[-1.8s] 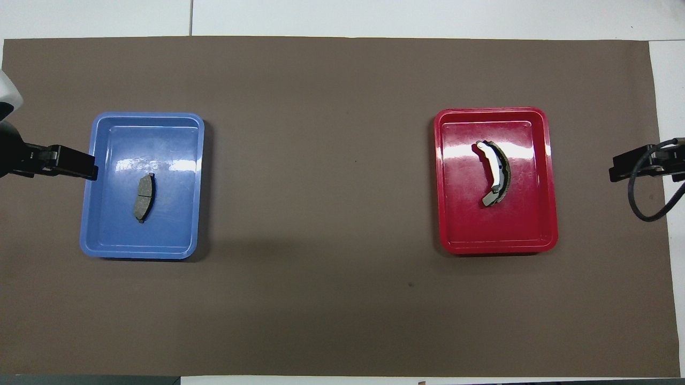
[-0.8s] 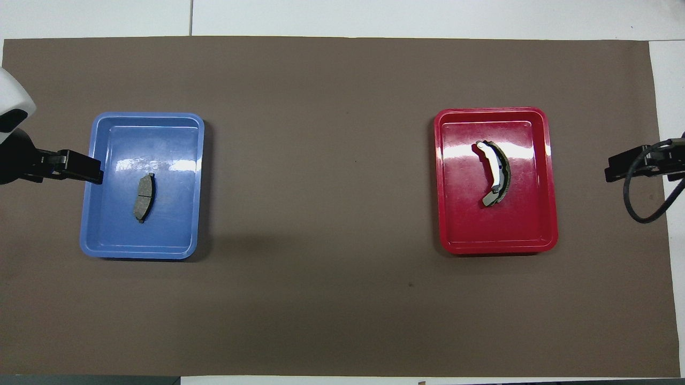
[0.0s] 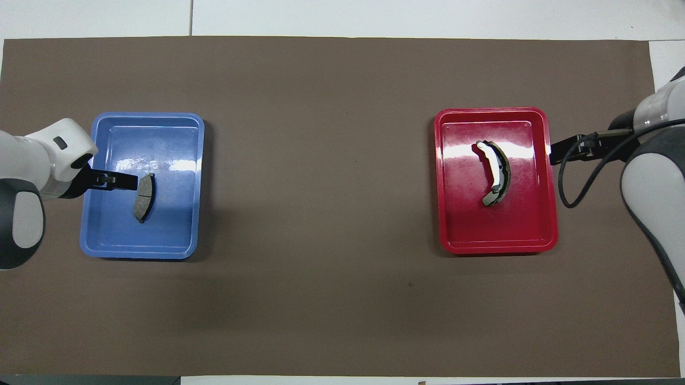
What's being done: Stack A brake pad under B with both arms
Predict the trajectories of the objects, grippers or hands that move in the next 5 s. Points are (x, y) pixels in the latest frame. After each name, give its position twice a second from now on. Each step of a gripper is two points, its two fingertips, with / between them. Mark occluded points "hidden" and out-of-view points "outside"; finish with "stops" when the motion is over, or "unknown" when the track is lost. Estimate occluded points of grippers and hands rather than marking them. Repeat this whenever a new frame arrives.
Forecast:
flat gray brake pad: (144, 198) (144, 198) (144, 198) (144, 198) (140, 193) (155, 168) (224, 166) (300, 184) (319, 185) (333, 185) (333, 185)
curved brake shoe: (493, 173) (493, 173) (493, 173) (493, 173) (493, 173) (493, 173) (493, 171) (498, 163) (505, 157) (511, 153) (511, 153)
robot's left gripper: (131, 183)/(87, 180) (153, 191)/(113, 189) (157, 197)/(120, 196) (151, 197)/(132, 197) (149, 196)/(132, 195) (140, 165)/(122, 164) (241, 163)/(222, 165) (304, 178)/(286, 181) (338, 187)/(322, 189) (343, 187)/(327, 189) (339, 178)/(318, 182)
robot's right gripper: (602, 158)/(553, 160) (546, 157)/(505, 160) (526, 167)/(489, 170) (519, 169)/(488, 172) (512, 173)/(486, 175) (508, 176)/(488, 178) (506, 176)/(490, 178) (510, 167)/(494, 168) (524, 157)/(506, 159) stops

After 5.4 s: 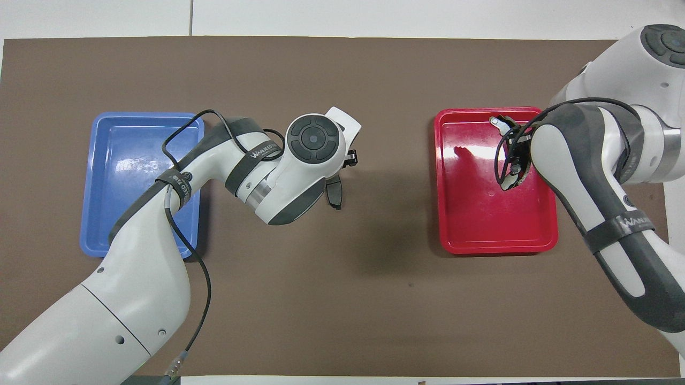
curved brake shoe: (511, 153) (482, 152) (427, 156) hidden hidden (336, 181) (333, 185) stops
robot's left gripper: (336, 162)/(305, 167) (295, 155)/(252, 157) (171, 154)/(115, 155) (103, 162)/(48, 163) stops
robot's right gripper: (526, 156)/(508, 158) (504, 152)/(485, 155) (423, 165)/(404, 167) (355, 173)/(338, 174) (354, 175)/(338, 177) (351, 182)/(335, 184) (349, 185)/(333, 188) (348, 185)/(333, 189) (346, 188)/(330, 191) (352, 187)/(323, 193) (386, 171)/(345, 176)

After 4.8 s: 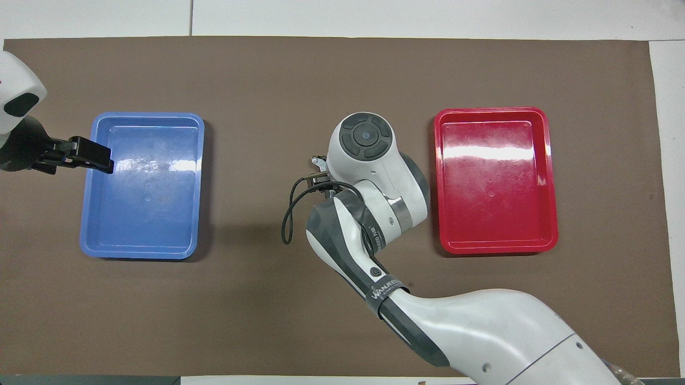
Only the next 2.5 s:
robot's right gripper: (360, 181)/(323, 188) (455, 156)/(410, 156) (582, 162)/(529, 157) (639, 180)/(582, 178) (653, 180)/(595, 178) (666, 181)/(607, 178)

